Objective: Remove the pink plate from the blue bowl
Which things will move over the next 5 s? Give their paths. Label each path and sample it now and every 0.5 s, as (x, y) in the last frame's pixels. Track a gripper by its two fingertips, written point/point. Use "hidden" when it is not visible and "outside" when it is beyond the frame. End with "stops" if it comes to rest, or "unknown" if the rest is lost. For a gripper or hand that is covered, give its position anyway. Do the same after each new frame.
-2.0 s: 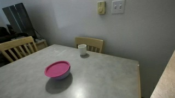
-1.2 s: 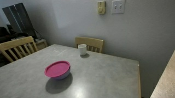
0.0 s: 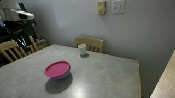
gripper: (30, 50)/(22, 47) (36, 54)/(30, 51) (39, 57)/(35, 55) (42, 61)/(39, 59) (43, 61)/(39, 59) (45, 60)/(42, 57) (50, 63)/(46, 60) (54, 63)/(50, 61) (55, 64)/(51, 62) (55, 67)/(52, 65) (55, 67)/(52, 65)

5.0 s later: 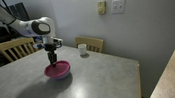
pink plate: (57, 69) (58, 71) (57, 71) (55, 70) (55, 59) (56, 51) (54, 52) (55, 56) (58, 59) (58, 58) (59, 58)
gripper: (55, 67)/(52, 65) (54, 67)/(53, 66) (54, 66)/(53, 66) (51, 64)/(51, 64) (50, 55)/(50, 55) (50, 48)/(49, 48) (47, 49)/(47, 50) (48, 53)/(47, 53) (51, 57)/(50, 57) stops

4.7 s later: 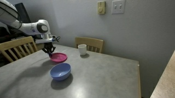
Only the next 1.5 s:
gripper: (51, 56)/(50, 56) (52, 57)/(49, 57) (54, 56)/(47, 56) (53, 52)/(43, 53)

